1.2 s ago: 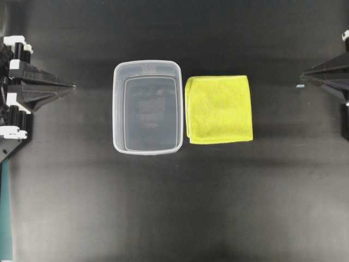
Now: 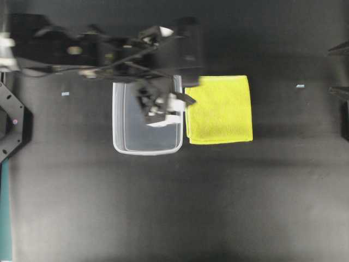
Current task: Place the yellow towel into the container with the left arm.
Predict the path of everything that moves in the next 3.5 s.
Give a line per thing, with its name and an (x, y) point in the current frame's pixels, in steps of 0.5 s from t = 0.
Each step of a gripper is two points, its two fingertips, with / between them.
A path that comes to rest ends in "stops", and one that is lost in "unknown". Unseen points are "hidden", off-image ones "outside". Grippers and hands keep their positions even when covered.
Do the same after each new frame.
yellow towel: (219, 110) (219, 110) (219, 108) (219, 104) (183, 102) (142, 101) (145, 103) (145, 106)
robot's left gripper: (197, 68)/(200, 102) (224, 78)/(225, 113) (221, 92)/(221, 122) (231, 101)/(231, 107) (171, 82)/(171, 89) (148, 86)/(148, 92) (148, 88)/(148, 94) (147, 71)/(148, 108)
robot's right gripper: (338, 90)/(335, 44) (347, 88)/(343, 42) (347, 88)/(344, 41) outside/(347, 40) stops

